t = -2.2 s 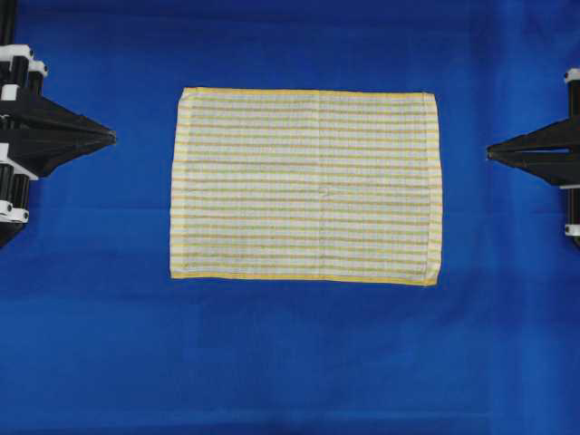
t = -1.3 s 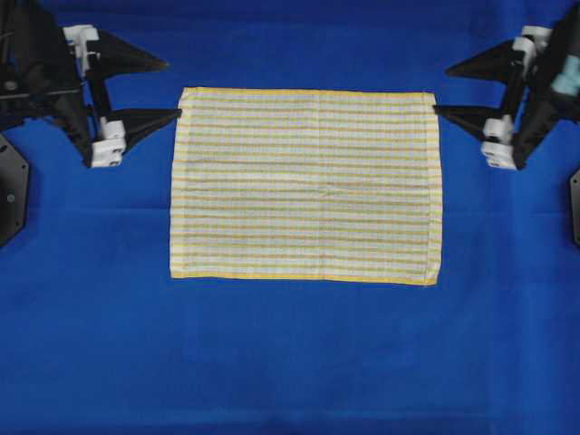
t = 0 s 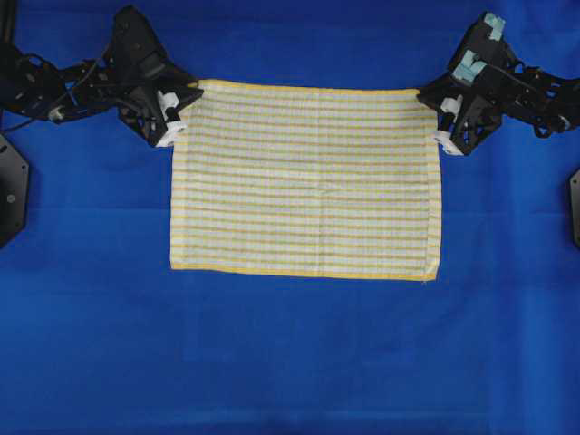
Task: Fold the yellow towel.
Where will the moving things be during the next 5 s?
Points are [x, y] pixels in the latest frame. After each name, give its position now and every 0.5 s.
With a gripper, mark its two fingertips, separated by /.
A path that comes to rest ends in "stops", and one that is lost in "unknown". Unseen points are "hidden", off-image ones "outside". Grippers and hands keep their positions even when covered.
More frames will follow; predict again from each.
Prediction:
yellow striped towel: [306, 180] [305, 177] [306, 171] [306, 180] [306, 204] [306, 213] [305, 218] [304, 223] stops
robot's left gripper: [193, 81]/[201, 94] [195, 88]/[198, 93] [195, 78]/[198, 83] [199, 104]/[201, 110] [198, 173]/[199, 179] [191, 223]/[191, 230] [185, 229]/[185, 236] [183, 229]/[182, 240] [192, 202]/[190, 245] [201, 166]/[207, 206] [193, 156]/[201, 195]
robot's right gripper: [423, 98]/[430, 89] [423, 90]/[428, 83] [427, 79]/[432, 73] [429, 103]/[433, 97] [428, 164]/[431, 157] [426, 210]/[428, 203] [429, 233]/[431, 225] [424, 242]/[426, 231] [423, 252]/[428, 204] [424, 204]/[439, 161] [415, 204]/[430, 162]

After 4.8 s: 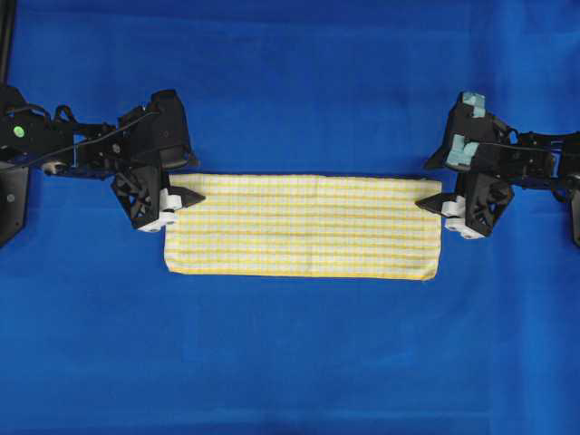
yellow striped towel: [303, 227] [303, 227] [307, 211] [312, 184] [322, 165] [341, 143] [358, 138] [375, 132] [364, 138] [348, 146] [331, 154]
robot's left gripper: [199, 161]/[205, 200] [193, 160]/[200, 190] [194, 177]/[194, 181] [194, 158]/[195, 162] [214, 195]/[214, 199] [287, 238]/[287, 243] [391, 254]/[391, 260] [395, 252]/[395, 258] [370, 251]/[370, 256] [333, 250]/[332, 261] [317, 242]/[316, 270]
robot's right gripper: [416, 205]/[431, 163] [418, 197]/[428, 170] [421, 178]/[423, 172] [442, 145]/[444, 138] [442, 93]/[445, 87] [422, 15]/[426, 10] outside outside outside [314, 9]/[318, 3] [307, 21]/[317, 5]

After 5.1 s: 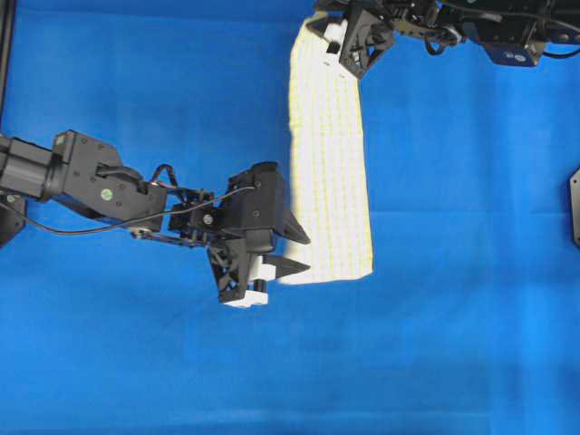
yellow striped towel: [328, 156] [318, 155] [316, 155] [316, 155] [316, 155] [316, 155] [317, 153] [318, 146] [317, 140] [318, 151] [318, 179]
robot's left gripper: [312, 241]/[311, 270] [262, 202]/[260, 254] [234, 125]/[241, 178] [240, 83]/[255, 137] [242, 22]/[271, 63] [257, 10]/[288, 46] [267, 17]/[284, 36] [282, 15]/[285, 19] [284, 2]/[287, 5] [292, 36]/[294, 40] [286, 134]/[288, 139]
robot's right gripper: [303, 27]/outside [323, 26]/outside [396, 59]/[419, 18] [399, 82]/[423, 35] [356, 39]/[385, 2] [340, 38]/[369, 6] [340, 40]/[365, 16] [348, 29]/[354, 23] [354, 19]/[359, 14] [360, 46]/[366, 40] [364, 119]/[368, 113]

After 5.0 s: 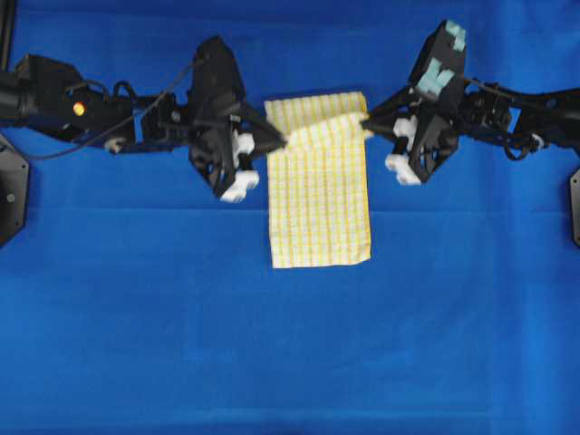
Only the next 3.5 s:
yellow striped towel: [318, 180] [318, 197] [318, 202] [318, 203] stops
robot's left gripper: [286, 139]/[287, 143] [286, 219]/[287, 224] [284, 231]/[285, 236] [286, 241]/[286, 247] [282, 222]/[284, 265] [240, 193]/[237, 241] [160, 166]/[151, 217] [102, 161]/[91, 212]
robot's right gripper: [364, 123]/[368, 116] [361, 182]/[364, 175] [362, 204]/[365, 196] [359, 224]/[362, 216] [351, 252]/[362, 202] [404, 229]/[404, 173] [492, 196]/[490, 136] [514, 199]/[512, 139]

